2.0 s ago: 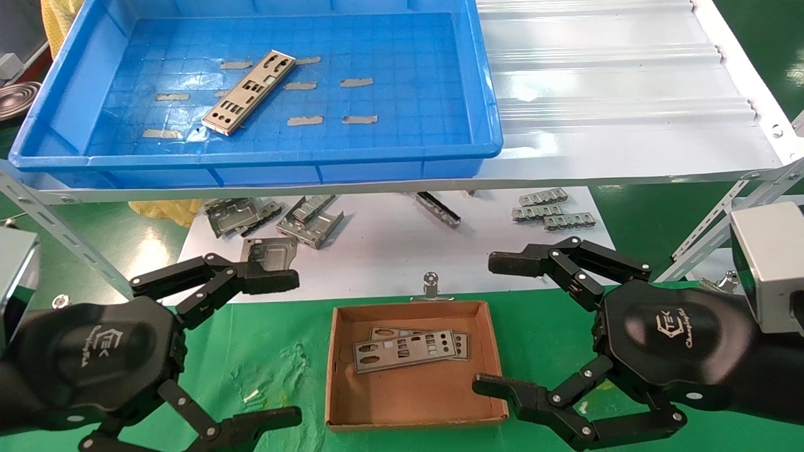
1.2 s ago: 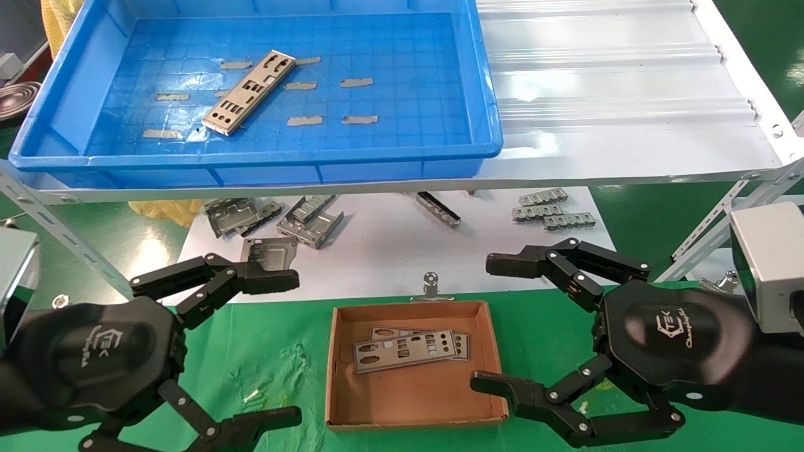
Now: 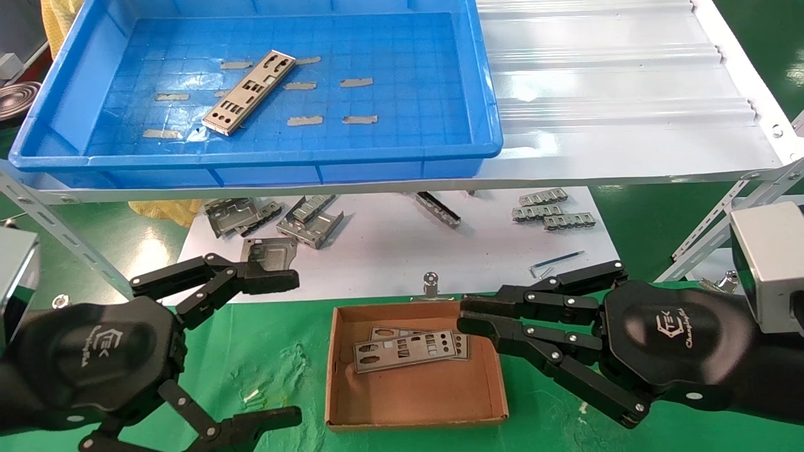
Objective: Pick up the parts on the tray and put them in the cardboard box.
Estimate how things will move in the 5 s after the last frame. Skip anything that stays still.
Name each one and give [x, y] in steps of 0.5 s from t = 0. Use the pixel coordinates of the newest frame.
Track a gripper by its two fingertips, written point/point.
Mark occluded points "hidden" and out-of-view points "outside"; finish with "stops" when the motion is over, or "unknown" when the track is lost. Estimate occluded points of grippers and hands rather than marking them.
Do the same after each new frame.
metal I/O shield plate: [249, 93] [249, 93] [249, 93] [249, 93] [249, 93] [249, 93] [250, 93] [252, 84] [250, 47] [274, 65] [361, 211]
robot's left gripper: [283, 397]/[284, 286] [305, 311]/[295, 219] [337, 77]/[303, 29] [306, 63]/[268, 26] [290, 75]/[252, 41] [287, 78]/[249, 48] [285, 75]/[256, 54] [278, 59]/[262, 48] [271, 10]/outside [303, 18]/[290, 3] [383, 213]/[379, 191]
robot's right gripper: [460, 326]/[463, 300] [460, 316]/[461, 309] [460, 315]/[461, 309] [460, 315]/[461, 309] [460, 322]/[462, 304] [463, 345]/[470, 284] [474, 372]/[483, 267] [481, 383]/[489, 261] stops

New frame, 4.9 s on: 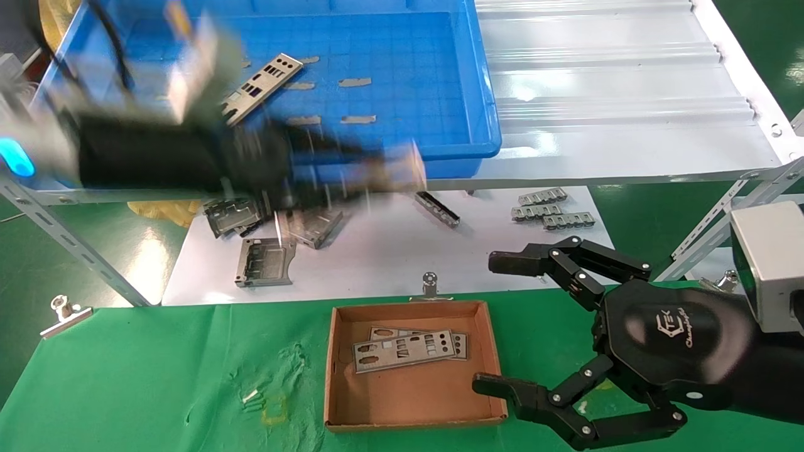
metal I/O shield plate: [353, 192] [393, 285] [408, 338] [408, 345] stops
robot's left gripper: [367, 169]/[362, 148] [424, 314]/[422, 293] [433, 344]/[432, 324] [434, 346]/[432, 318] [431, 333]/[419, 287] [418, 331]/[402, 274] [385, 320]/[369, 257] [349, 323]/[335, 251] [311, 353]/[303, 263] [281, 402]/[282, 289] [281, 401]/[282, 289]

